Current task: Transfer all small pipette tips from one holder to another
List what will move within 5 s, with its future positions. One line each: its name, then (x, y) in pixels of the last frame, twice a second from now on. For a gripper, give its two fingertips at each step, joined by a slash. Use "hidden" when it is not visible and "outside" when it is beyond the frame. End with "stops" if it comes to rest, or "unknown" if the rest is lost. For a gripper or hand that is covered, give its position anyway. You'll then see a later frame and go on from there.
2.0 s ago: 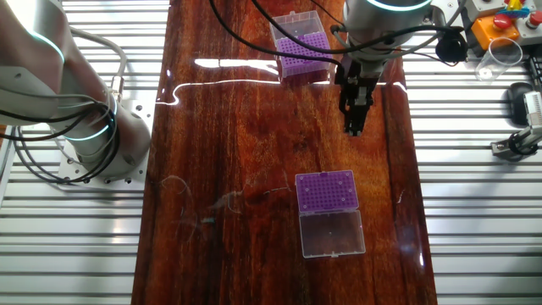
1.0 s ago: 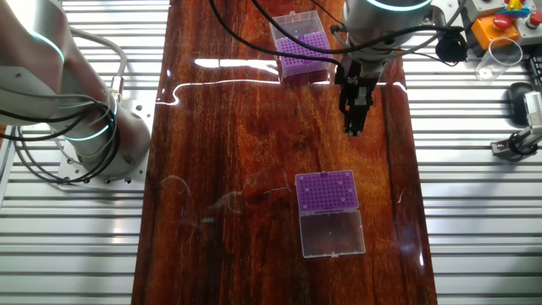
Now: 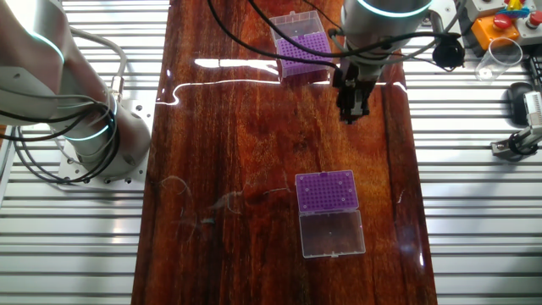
gripper: (343, 101)/(344, 121) (343, 111)/(343, 112) (341, 112)/(341, 112) (337, 113)/(337, 113) (342, 136)/(342, 136) (357, 151)/(357, 151) (358, 151)/(358, 151) (359, 153)/(359, 153) (356, 161)/(360, 169) (352, 166)/(356, 174) (348, 170)/(352, 178)

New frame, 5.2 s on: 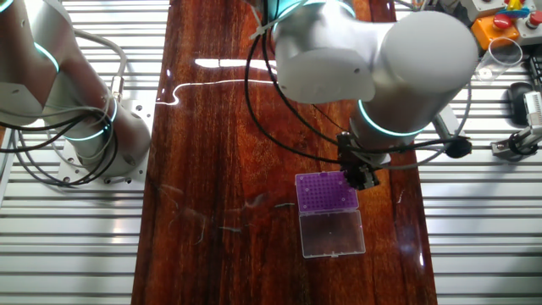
gripper: (345, 172)/(349, 180) (344, 172)/(348, 180) (344, 173)/(348, 181) (346, 175)/(347, 176) (347, 167)/(348, 168) (357, 147)/(357, 149) (353, 122)/(353, 123) (353, 122)/(353, 123) (353, 122)/(354, 123) (350, 110)/(351, 111) (338, 73)/(339, 74)

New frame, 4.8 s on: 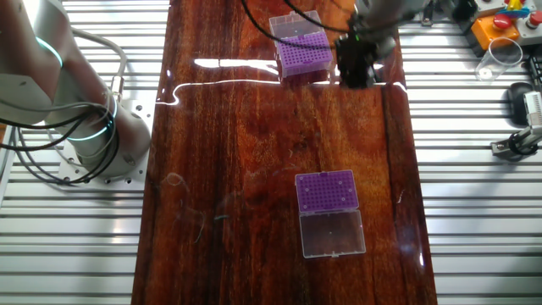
gripper: (344, 86)/(344, 87) (334, 67)/(335, 68) (334, 66)/(335, 67) (317, 49)/(318, 50) (309, 43)/(309, 44) (305, 37)/(305, 38) (300, 37)/(301, 38) (295, 38)/(295, 38) stops

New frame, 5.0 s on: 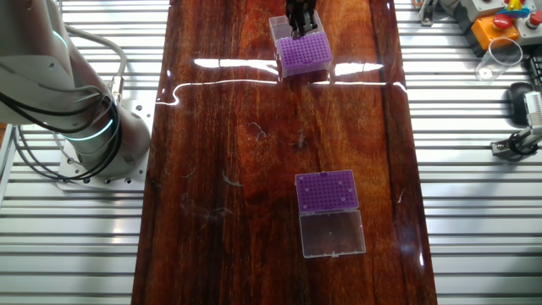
small clear pipette tip: (296, 45) (296, 45) (296, 45) (296, 45) (296, 45) (298, 48) (305, 61) (316, 81) (318, 86) (320, 84) (327, 100)
gripper: (295, 37)/(296, 38) (294, 37)/(294, 38) (292, 37)/(292, 38) (292, 39)/(292, 40) (292, 40)/(292, 41) (292, 37)/(294, 43) (301, 51)/(304, 57) (314, 73)/(317, 80) (314, 73)/(318, 80) (316, 77)/(316, 77) (323, 97)/(323, 97)

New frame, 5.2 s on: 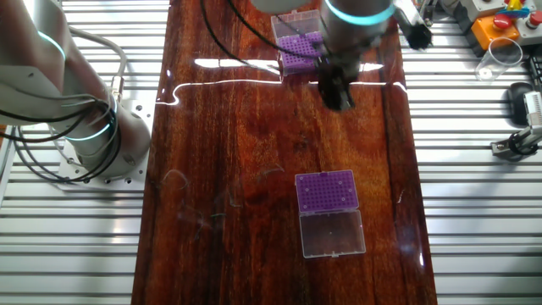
small clear pipette tip: (331, 112) (340, 134) (345, 145) (357, 180) (350, 189) (348, 185) stops
gripper: (329, 111)/(329, 111) (333, 125)/(333, 125) (338, 136)/(338, 136) (350, 173)/(350, 173) (343, 179)/(343, 179) (339, 172)/(343, 180) stops

